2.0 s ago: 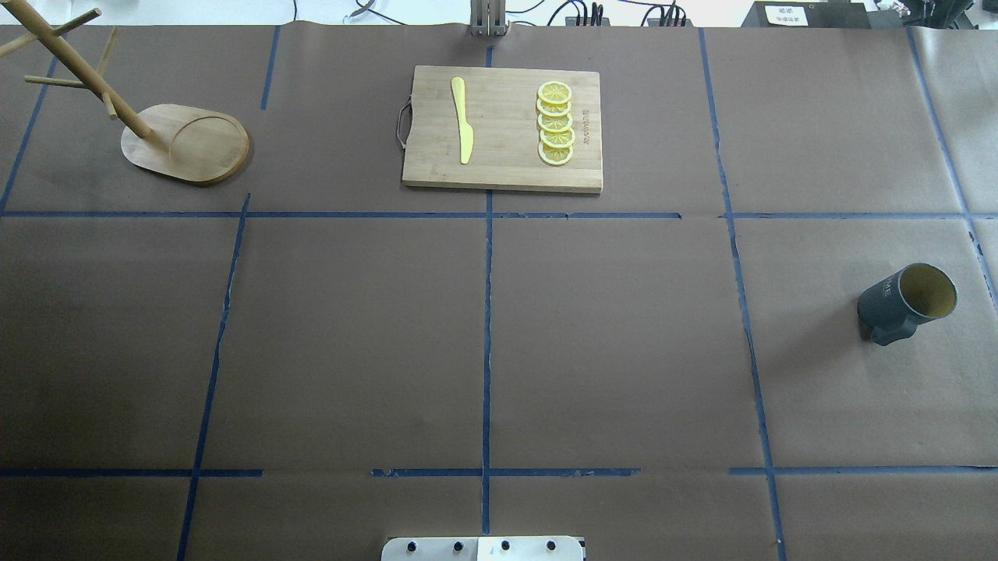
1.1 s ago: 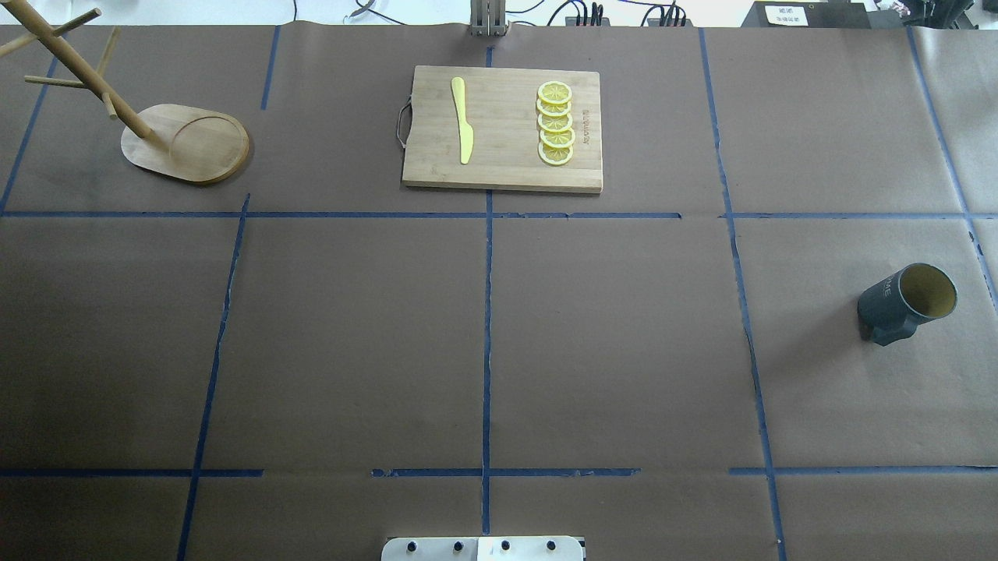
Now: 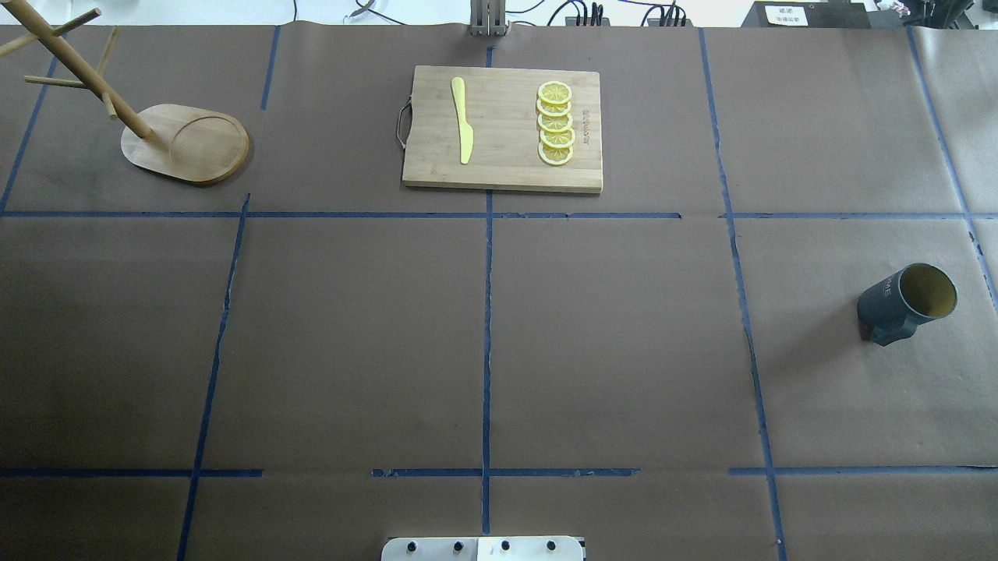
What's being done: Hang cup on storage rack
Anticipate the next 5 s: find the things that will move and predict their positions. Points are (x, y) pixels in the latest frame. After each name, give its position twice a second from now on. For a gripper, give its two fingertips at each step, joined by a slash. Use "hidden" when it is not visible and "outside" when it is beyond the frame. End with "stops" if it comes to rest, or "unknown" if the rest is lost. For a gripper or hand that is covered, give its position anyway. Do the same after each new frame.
dark teal mug: (906, 304) (906, 304) (906, 304) (906, 304) (906, 304) (905, 297) (895, 274) (794, 227) (615, 258) (516, 284) (485, 293)
robot's right gripper: outside (991, 244)/outside (949, 277)/outside (928, 288)/(988, 293) (921, 289)/(971, 293) (936, 292)/(939, 293) (929, 274)/(932, 274) (836, 228)/(839, 229) (634, 265)/(637, 266) (539, 298)/(542, 299) (514, 302)/(517, 304)

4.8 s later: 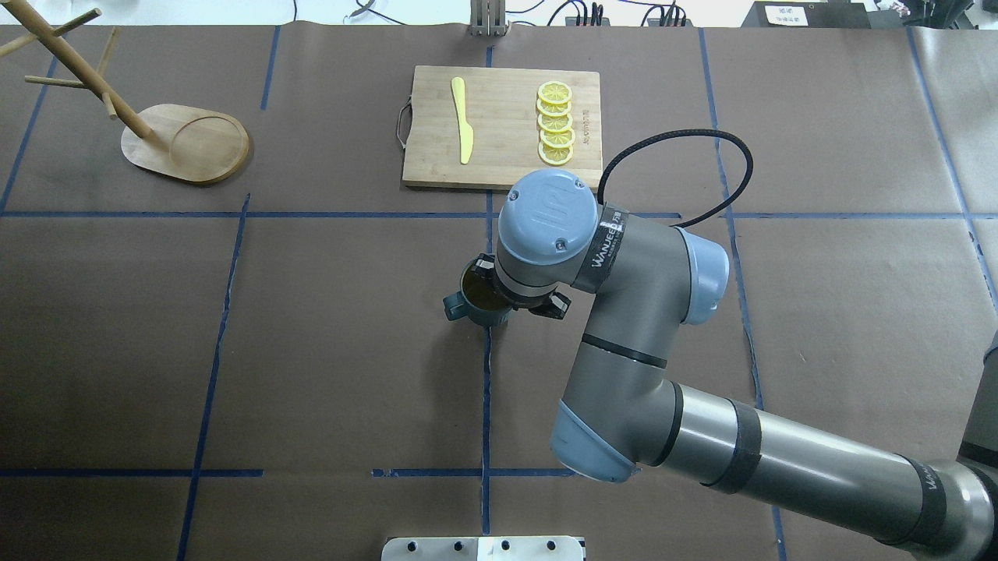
robot's left gripper: outside outside outside outside outside (100, 210)/(145, 239) (268, 225)/(299, 265) (373, 264)/(396, 311) (407, 290)/(430, 339) (427, 298)/(451, 347) (444, 306)/(469, 354)
robot's right gripper: (515, 301)/(518, 302) (514, 304)/(518, 307) (492, 289)/(536, 312) (516, 240)/(572, 274) (560, 206)/(619, 239) (622, 187)/(685, 213) (709, 165)/(774, 181) (759, 150)/(823, 161) (797, 137)/(860, 146) stops

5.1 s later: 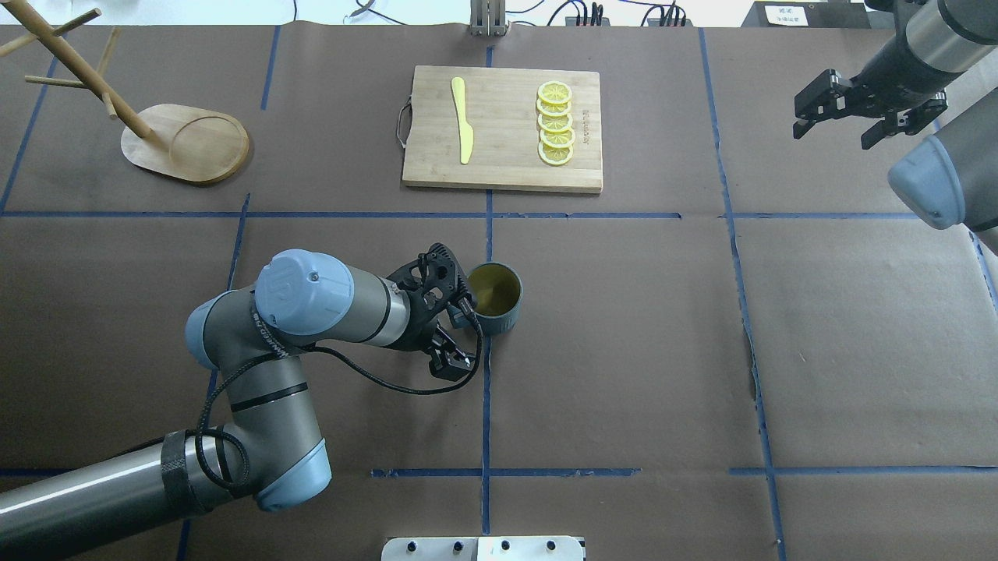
dark teal mug: (488, 299) (488, 299) (488, 299) (488, 299) (489, 299) (491, 299) (491, 294) (488, 273) (444, 196) (379, 109) (321, 62)
robot's left gripper: (446, 309)/(470, 356) (451, 314)/(474, 359) (449, 311)/(471, 354) (445, 303)/(467, 344) (447, 303)/(469, 342) (449, 303)/(470, 341) (463, 314)/(474, 328) (466, 305)/(475, 315) (430, 231)/(440, 237) (365, 145)/(377, 145) (326, 93)/(336, 86)
robot's right gripper: (797, 134)/(861, 143) (797, 135)/(860, 144) (796, 135)/(860, 144) (796, 135)/(859, 144) (796, 134)/(860, 144) (797, 135)/(860, 144) (797, 133)/(861, 143) (800, 130)/(864, 140) (860, 101)/(925, 111) (992, 127)/outside outside

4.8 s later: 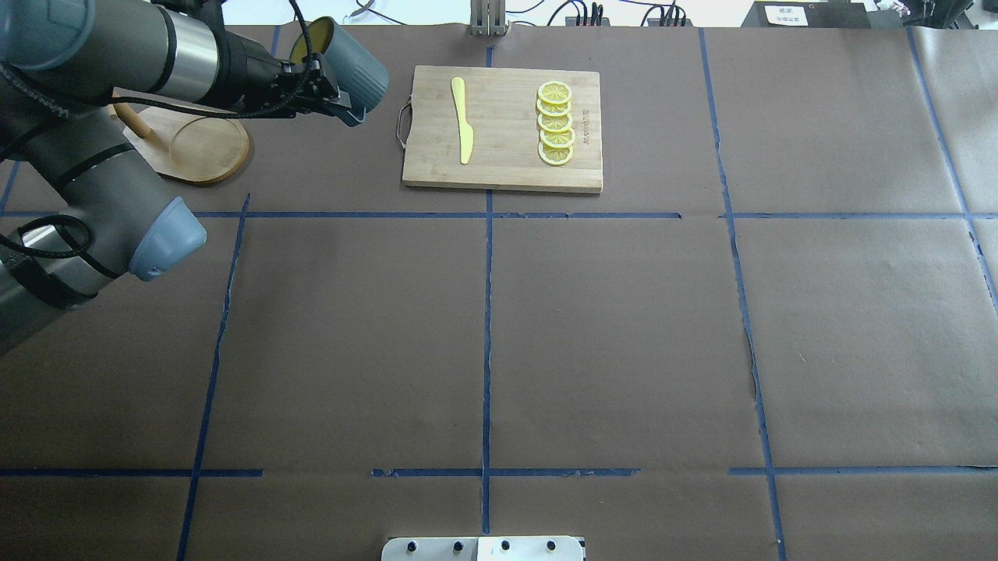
dark teal mug: (340, 67) (287, 53) (234, 38) (185, 26) (159, 24) (151, 24) (152, 22) (150, 16) (148, 11) stops
robot's left gripper: (339, 112)/(350, 107) (310, 74)/(317, 63) (254, 63)/(253, 48) (203, 51)/(196, 35) (169, 41)/(157, 25) (170, 43)/(158, 28) (167, 34)/(154, 19) (163, 27)/(150, 13) (165, 20)/(152, 6) stops

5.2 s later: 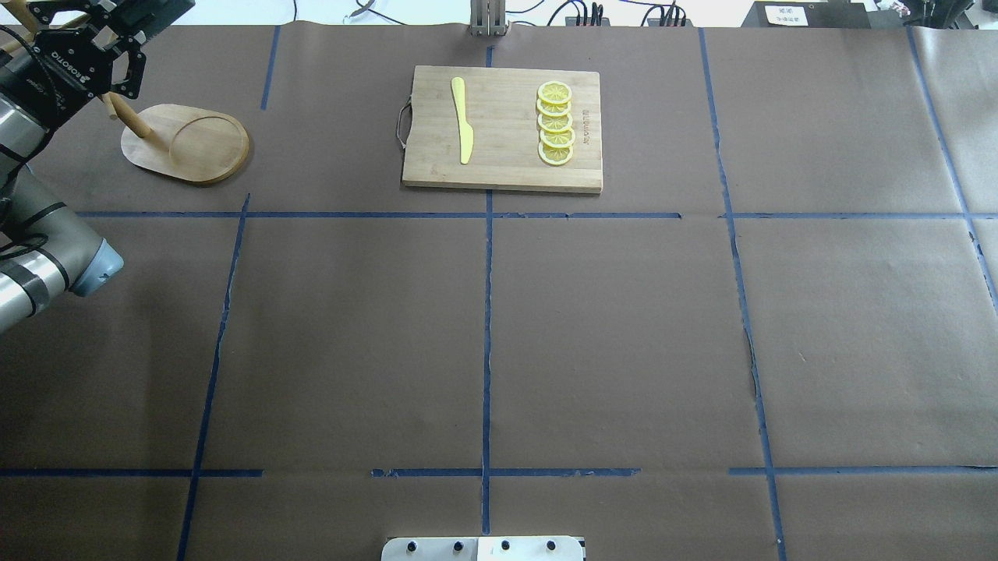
dark teal mug: (139, 9) (136, 11) (128, 17) (118, 24) (115, 26) (108, 28) (98, 27) (98, 25) (96, 25) (91, 25) (87, 26)
robot's left gripper: (158, 17)/(144, 3) (155, 18)/(141, 4) (146, 27)/(133, 13) (135, 35)/(121, 21) (130, 38)/(115, 24) (123, 38)/(108, 25) (110, 36)/(95, 22) (113, 34)/(98, 21) (110, 32)/(95, 18) (101, 31)/(86, 18) (102, 33)/(87, 20)

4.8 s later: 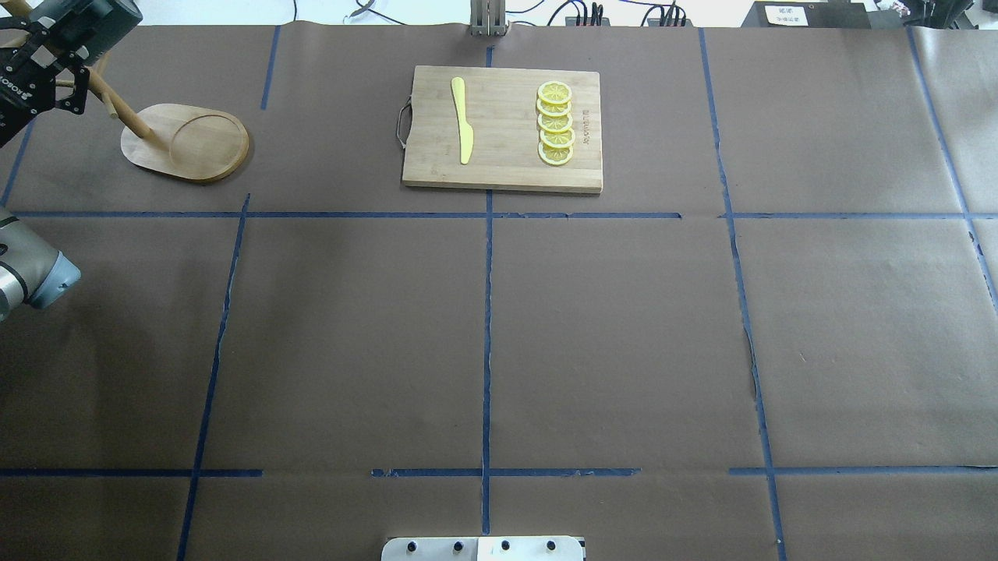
robot's left gripper: (101, 32)/(86, 19) (102, 36)/(87, 23) (101, 39)/(86, 26) (105, 47)/(79, 24) (108, 55)/(66, 18) (96, 59)/outside (43, 87)/outside outside outside outside outside

